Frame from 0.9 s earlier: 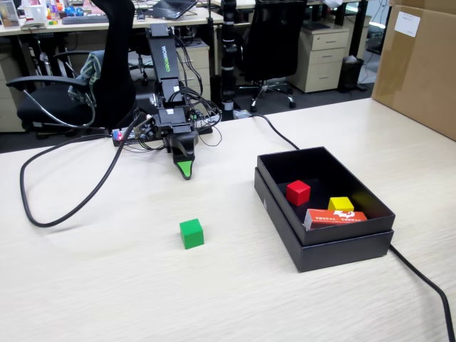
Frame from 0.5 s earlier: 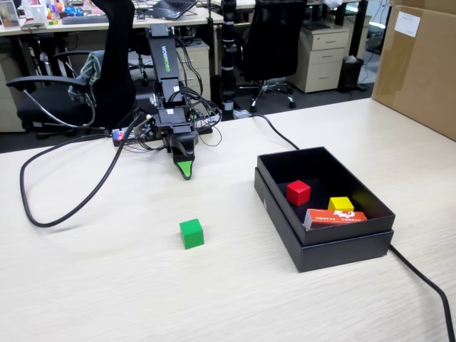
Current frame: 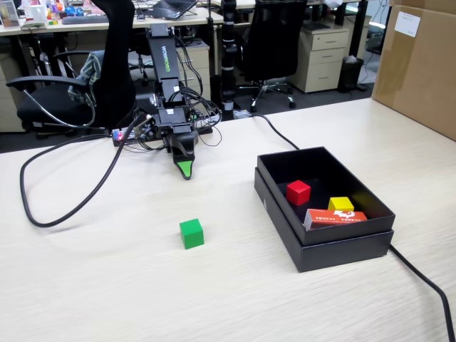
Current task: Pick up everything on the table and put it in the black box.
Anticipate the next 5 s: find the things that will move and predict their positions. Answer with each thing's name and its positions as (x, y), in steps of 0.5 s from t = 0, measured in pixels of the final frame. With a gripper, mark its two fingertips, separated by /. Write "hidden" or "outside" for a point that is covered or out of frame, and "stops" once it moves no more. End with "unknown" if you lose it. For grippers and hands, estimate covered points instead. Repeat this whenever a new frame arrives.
green cube: (192, 234) (192, 234) (192, 234) (192, 234) (192, 234) (192, 234) (192, 234) (191, 233) (208, 202) (265, 157) (297, 176)
black robot gripper: (187, 178)/(188, 179) (187, 178)/(188, 179) (186, 173)/(189, 172) (185, 167)/(189, 165) (184, 167)/(188, 164) (182, 184)/(183, 191) (186, 213)/(187, 227) (188, 233)/(190, 250) (203, 208)/(209, 218) (258, 167)/(272, 168) (291, 185)/(308, 185)

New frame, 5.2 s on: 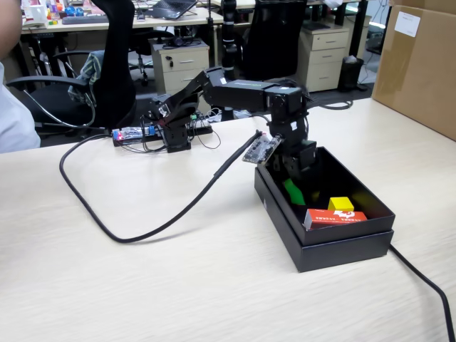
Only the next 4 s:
green cube: (301, 195) (301, 203) stops
black robot gripper: (296, 203)/(313, 203) (296, 189)/(326, 189) (268, 174)/(295, 169) (223, 160)/(237, 146) (194, 158)/(199, 144) (190, 175)/(191, 173) (189, 178)/(189, 179) stops

